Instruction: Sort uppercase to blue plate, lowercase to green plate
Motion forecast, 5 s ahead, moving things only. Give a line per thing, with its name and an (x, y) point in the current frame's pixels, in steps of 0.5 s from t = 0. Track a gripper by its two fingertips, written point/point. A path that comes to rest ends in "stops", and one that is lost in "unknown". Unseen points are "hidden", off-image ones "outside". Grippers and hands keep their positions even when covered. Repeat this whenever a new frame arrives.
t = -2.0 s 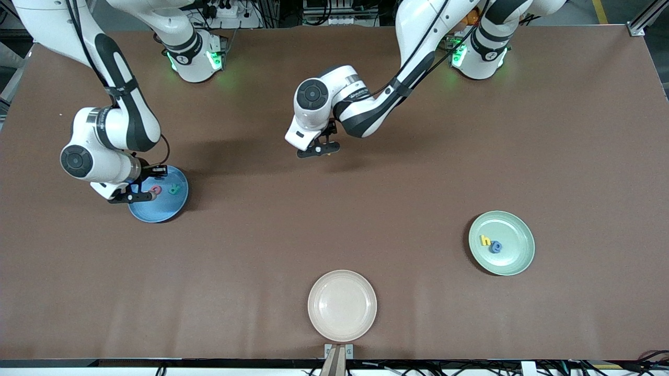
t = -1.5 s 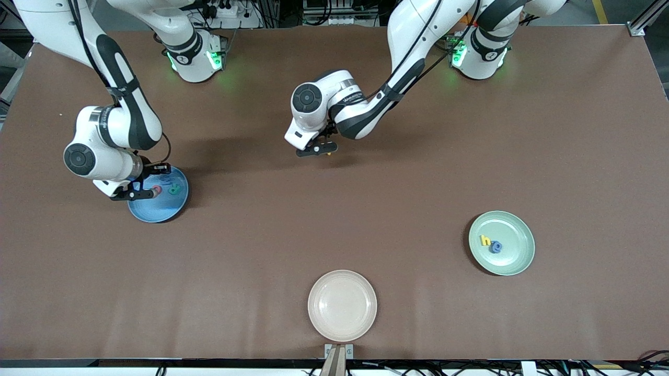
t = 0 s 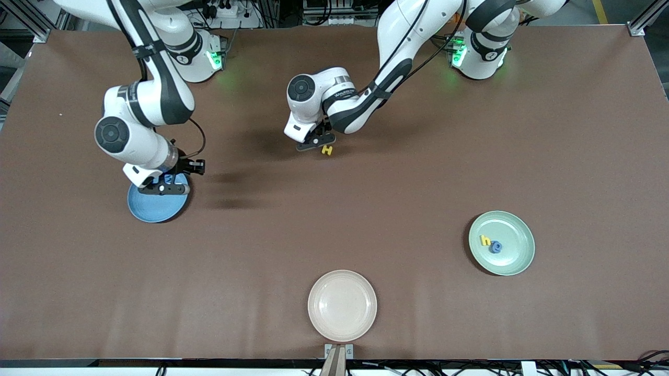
red lowercase letter: hidden hidden hidden hidden (431, 240) hidden (486, 248) stops
robot's left gripper: (305, 137)/(321, 133) (308, 135)/(315, 133) (312, 154)/(320, 152) (370, 211)/(378, 210) (454, 242)/(463, 242) (496, 242)/(506, 243) (504, 242)/(528, 244) (525, 224)/(565, 226) (563, 195)/(608, 194) (570, 168)/(616, 167) (575, 155)/(619, 153)
robot's right gripper: (189, 172)/(201, 172) (216, 173)/(224, 173) (236, 180)/(244, 180) (273, 168)/(280, 169) (311, 158)/(322, 162) (309, 160)/(327, 166) (316, 154)/(335, 159) (319, 151)/(336, 155) stops

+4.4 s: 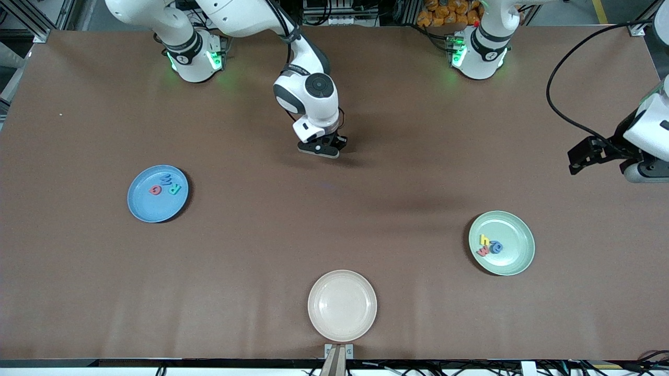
robot's left gripper: (572, 171)/(619, 170) (573, 156)/(617, 154) (581, 148)/(626, 146) (580, 146)/(626, 144) (576, 145)/(621, 144) (572, 145)/(617, 144) (555, 143)/(599, 144) (553, 140)/(597, 140) (554, 141)/(598, 141) (565, 141)/(610, 141) (565, 141)/(610, 140)
robot's right gripper: (323, 151)/(332, 152) (323, 151)/(332, 152) (297, 172)/(306, 173) (237, 189)/(247, 188) (166, 185)/(177, 182) (145, 178)/(155, 175) (146, 176)/(158, 173) (138, 177)/(161, 171) (130, 178)/(155, 173) (94, 176)/(125, 171) (62, 157)/(105, 154)

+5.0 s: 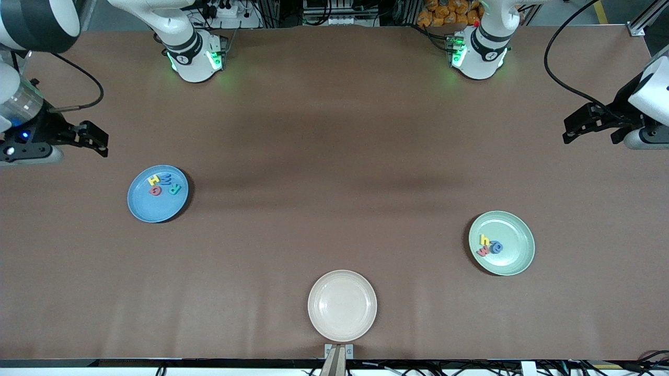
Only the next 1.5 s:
robot's right gripper: (63, 157)/(105, 154) (42, 148)/(88, 146) (31, 141)/(79, 140) (34, 145)/(81, 144)

